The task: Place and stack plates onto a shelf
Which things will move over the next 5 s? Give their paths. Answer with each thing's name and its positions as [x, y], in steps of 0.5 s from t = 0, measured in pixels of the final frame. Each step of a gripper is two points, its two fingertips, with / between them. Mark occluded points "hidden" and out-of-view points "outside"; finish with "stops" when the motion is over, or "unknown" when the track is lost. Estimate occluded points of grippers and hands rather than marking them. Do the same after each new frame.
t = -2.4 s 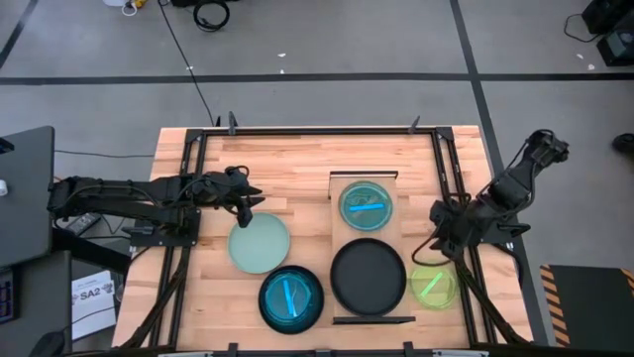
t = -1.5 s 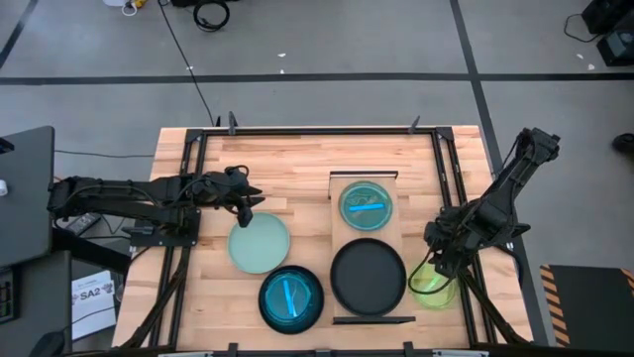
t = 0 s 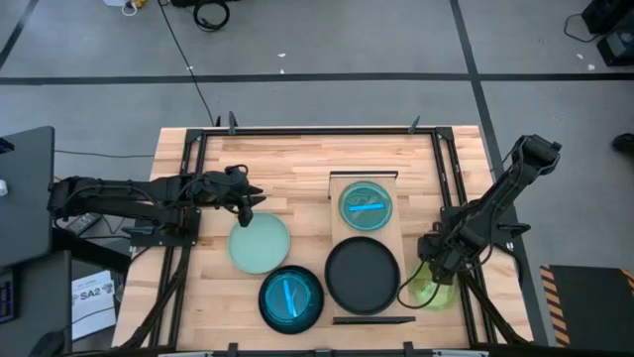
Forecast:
translucent green plate: [433, 286] [433, 286] [433, 286] [433, 287] [433, 287] [433, 287] [434, 287] [435, 287] [442, 281] [432, 247] [418, 217]
robot's right gripper: [431, 264]/[431, 253] [435, 266]/[435, 257] [436, 264]/[436, 261] [437, 263]/[437, 263] [437, 264]/[437, 263] [438, 263]/[438, 263] [442, 262]/[442, 262] [443, 264]/[443, 264] [453, 258]/[453, 258] [452, 228]/[452, 228] [435, 193]/[435, 193]

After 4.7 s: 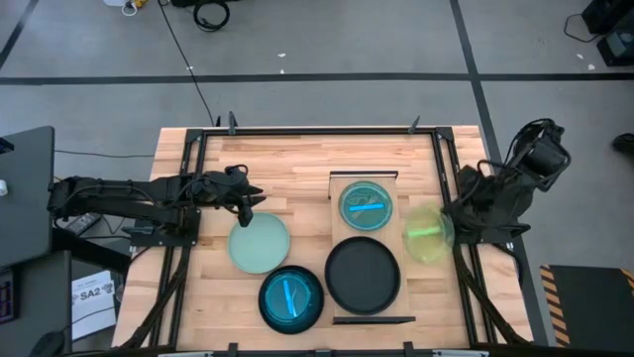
translucent green plate: [428, 234] [411, 206] [389, 194] [371, 192] [364, 196] [361, 200] [361, 200] [363, 203] stops
robot's right gripper: [443, 213]/[443, 213] [430, 187]/[430, 187] [410, 182]/[410, 182] [393, 181]/[393, 181] [384, 181]/[384, 181] [381, 186]/[381, 186] [381, 187]/[382, 186] [379, 189]/[384, 184] [389, 194]/[394, 186] [401, 187]/[407, 180] [406, 186]/[412, 178]

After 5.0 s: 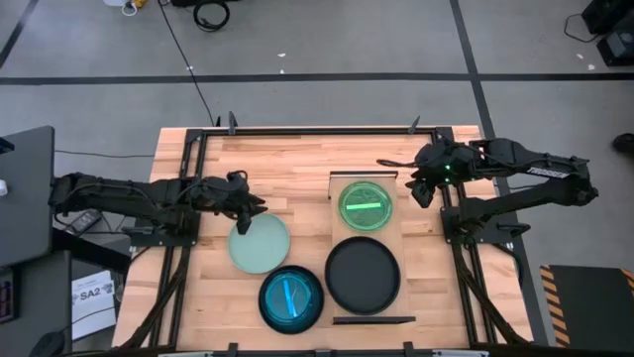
robot's left gripper: [266, 203]/[268, 209] [274, 218]/[274, 225] [302, 253]/[301, 262] [302, 266]/[301, 274] [291, 269]/[291, 278] [289, 270]/[289, 278] [291, 267]/[291, 275] [291, 271]/[291, 279] [288, 288]/[288, 297] [298, 266]/[298, 274] [298, 266]/[298, 274]
robot's right gripper: [406, 186]/[412, 178] [406, 190]/[411, 181] [409, 214]/[414, 205] [410, 230]/[413, 221] stops

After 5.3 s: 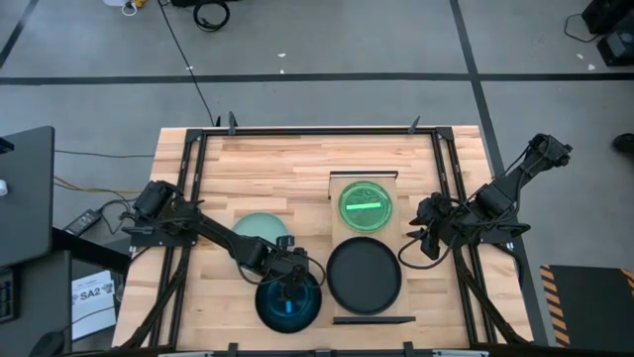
robot's left gripper: [299, 267]/[299, 275] [302, 273]/[302, 281] [301, 286]/[300, 294] [281, 320]/[281, 328] [276, 320]/[275, 329] [270, 317]/[268, 326] stops

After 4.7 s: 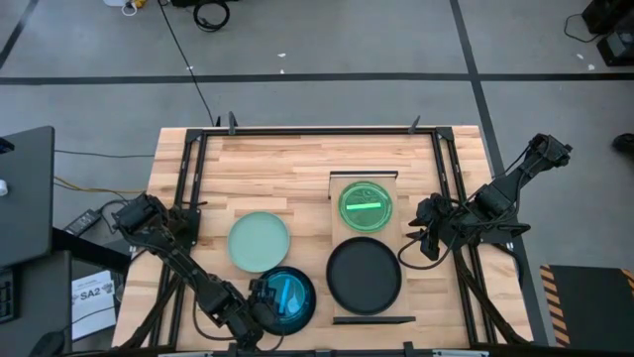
translucent blue plate: [284, 296] [284, 296] [283, 296] [281, 296] [281, 297] [279, 287] [284, 249] [303, 208] [323, 186] [345, 192] [366, 197]
robot's left gripper: [269, 314]/[267, 323] [270, 311]/[268, 320] [269, 313]/[268, 316] [272, 319]/[272, 320] [273, 326]/[273, 326] [268, 313]/[268, 313] [276, 274]/[276, 275] [292, 227]/[292, 227] [322, 205]/[322, 206] [346, 205]/[346, 206] [352, 216]/[351, 217]

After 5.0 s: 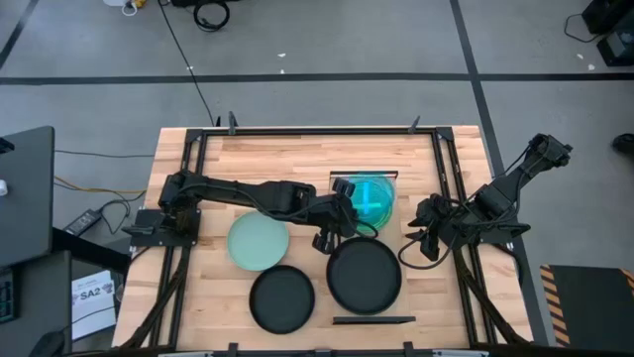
robot's left gripper: [352, 216]/[351, 217] [352, 223]/[352, 223] [352, 222]/[352, 222] [354, 218]/[352, 224] [354, 209]/[351, 223] [349, 202]/[347, 216] [297, 190]/[297, 205] [268, 187]/[272, 202] [241, 188]/[247, 200] [239, 204]/[246, 212] [244, 208]/[251, 215]

